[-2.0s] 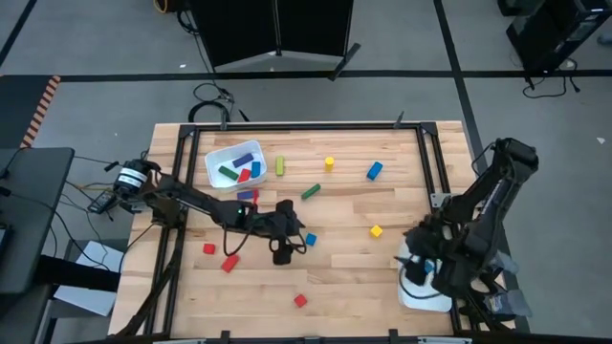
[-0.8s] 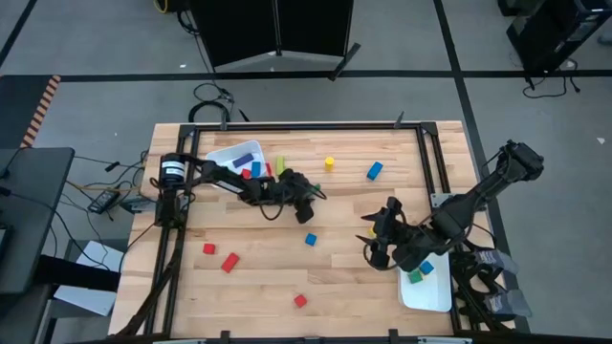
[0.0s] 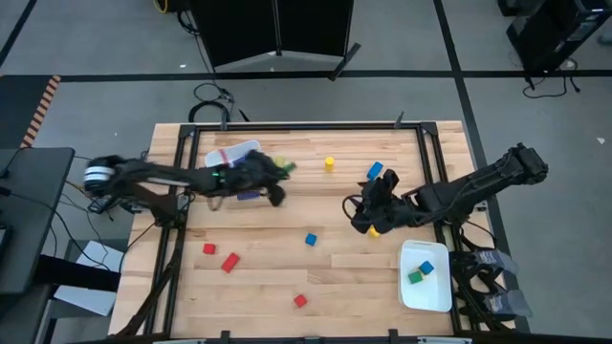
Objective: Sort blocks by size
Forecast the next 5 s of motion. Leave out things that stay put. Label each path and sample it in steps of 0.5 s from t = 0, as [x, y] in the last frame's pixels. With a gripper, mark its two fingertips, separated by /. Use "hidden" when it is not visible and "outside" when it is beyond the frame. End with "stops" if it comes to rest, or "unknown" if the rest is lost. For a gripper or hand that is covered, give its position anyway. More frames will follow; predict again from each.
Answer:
dark green cylinder: [286, 170] [243, 160] [235, 166] [232, 172] stops
robot's left gripper: [285, 170]/[287, 173] [237, 165]/[240, 166] [230, 162]/[245, 169] [240, 163]/[253, 173] [253, 189]/[260, 204] [272, 231]/[273, 246] [287, 248]/[288, 265] [239, 246]/[248, 261] [225, 252]/[236, 265] [232, 258]/[236, 265] [241, 191]/[246, 197]
robot's right gripper: [349, 197]/[358, 184] [340, 194]/[349, 181] [313, 239]/[317, 219] [308, 248]/[313, 229] [309, 241]/[311, 233] [382, 265]/[381, 255] [427, 266]/[433, 249] [402, 271]/[408, 250] [382, 271]/[386, 250] [366, 265]/[370, 246] [321, 272]/[322, 251]

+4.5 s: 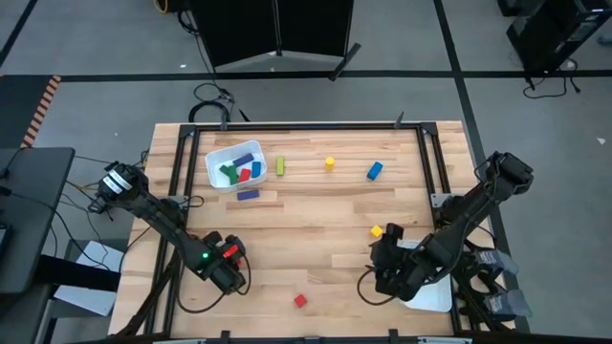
robot's left gripper: [232, 258]/[236, 265] [241, 191]/[246, 197] [237, 157]/[243, 163] [239, 152]/[255, 165] [239, 155]/[248, 167] [241, 167]/[248, 180] [246, 207]/[249, 220] [222, 238]/[223, 253] [210, 245]/[209, 266] [206, 241]/[207, 261] [215, 248]/[215, 256]
robot's right gripper: [366, 265]/[370, 246] [321, 272]/[322, 251] [308, 293]/[304, 272] [311, 302]/[304, 279] [299, 313]/[293, 291] [302, 306]/[299, 297] [366, 279]/[364, 269] [417, 278]/[420, 266] [395, 276]/[399, 254] [374, 275]/[376, 255] [370, 269]/[372, 250]

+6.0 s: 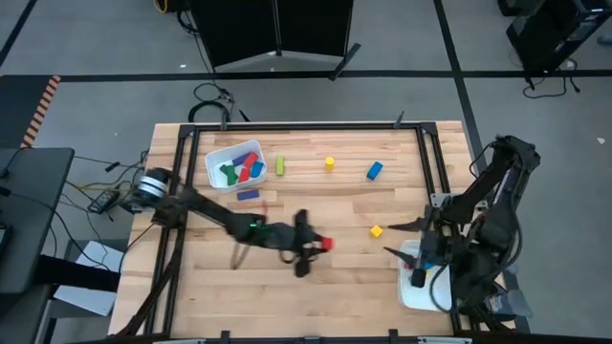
red cube: [326, 244] [389, 259] [405, 260] [408, 251] [387, 283] [382, 288] [377, 294] hidden hidden hidden hidden
robot's left gripper: [327, 241]/[328, 250] [390, 258]/[390, 267] [409, 258]/[409, 266] [411, 252]/[411, 260] [412, 246]/[413, 264] [405, 247]/[404, 259] [352, 210]/[353, 215] [303, 193]/[304, 198] [298, 192]/[299, 197] [290, 199]/[292, 204] [288, 203]/[290, 208]
robot's right gripper: [384, 248]/[388, 228] [388, 242]/[393, 221] [388, 242]/[393, 221] [388, 241]/[393, 220] [388, 241]/[393, 220] [386, 261]/[388, 239] [376, 305]/[373, 284] [380, 305]/[378, 286] [379, 303]/[378, 285] [378, 294]/[377, 284] [422, 271]/[423, 261]

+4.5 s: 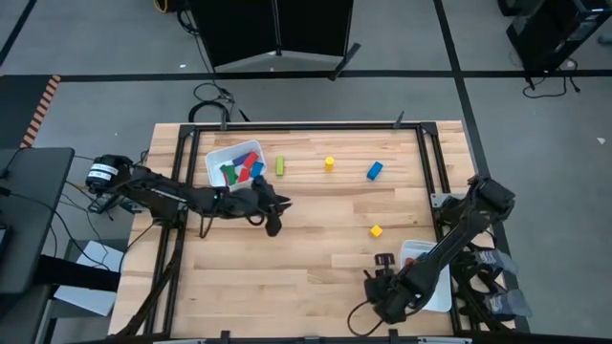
long lime green block: [279, 165] [279, 165] [279, 165] hidden hidden [279, 165] [279, 165] [279, 165] [281, 166] [282, 166] [251, 160]
robot's left gripper: [290, 199]/[292, 204] [288, 203]/[290, 208] [274, 198]/[278, 210] [266, 199]/[271, 210] [291, 162]/[300, 169] [286, 157]/[296, 163] [278, 153]/[288, 158] [276, 159]/[287, 164] [282, 164]/[289, 167] [298, 157]/[302, 160] [259, 150]/[263, 155]
robot's right gripper: [378, 294]/[377, 284] [422, 271]/[423, 261] [409, 273]/[416, 247] [391, 264]/[397, 244] [359, 255]/[364, 235] [348, 249]/[354, 230] [347, 246]/[353, 227] [348, 248]/[353, 230] [347, 248]/[352, 230] [345, 247]/[350, 230] [339, 244]/[344, 227]

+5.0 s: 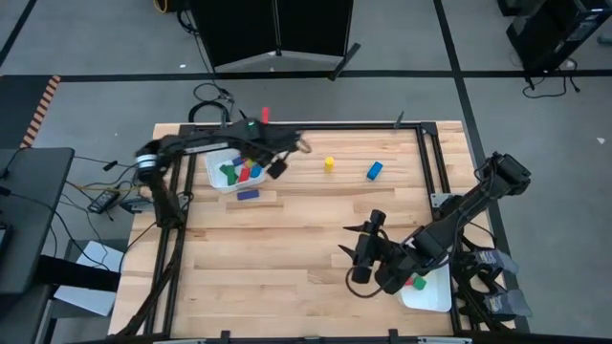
long lime green block: [251, 160] [243, 168] [237, 173] stops
yellow cylinder: [329, 163] [329, 163] [329, 163] [329, 163] hidden hidden [269, 151] [254, 162] [258, 169] stops
robot's left gripper: [259, 150]/[263, 155] [233, 159]/[239, 163] [242, 146]/[256, 158] [238, 139]/[249, 151] [229, 143]/[241, 155] [227, 148]/[239, 159] [231, 141]/[242, 152] [232, 143]/[243, 154] [235, 167]/[245, 180] stops
robot's right gripper: [339, 244]/[344, 227] [326, 209]/[335, 192] [320, 174]/[332, 161] [322, 169]/[335, 157] [322, 168]/[332, 161] [291, 162]/[296, 157] [255, 155]/[259, 149] [238, 161]/[245, 150] [264, 174]/[269, 158] [251, 205]/[254, 190] [253, 206]/[257, 189]

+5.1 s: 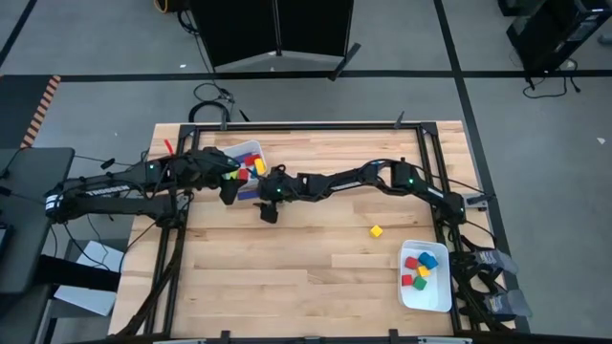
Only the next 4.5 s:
long purple block: [248, 194] [248, 194] [248, 194] [245, 205] [243, 187] [246, 166] [247, 167] hidden hidden [243, 167]
robot's left gripper: [238, 169]/[247, 181] [239, 168]/[248, 180] [240, 167]/[249, 180] [240, 167]/[249, 180] [248, 163]/[255, 175] [250, 160]/[257, 173] [270, 162]/[278, 175] [338, 165]/[347, 178] [367, 167]/[376, 186] [370, 165]/[382, 183]
robot's right gripper: [253, 205]/[257, 189] [254, 202]/[258, 187] [252, 202]/[256, 189] [253, 205]/[254, 199] [245, 181]/[247, 174] [246, 170]/[254, 153] [307, 161]/[317, 150] [360, 162]/[372, 151] [370, 168]/[382, 156] [370, 172]/[381, 161]

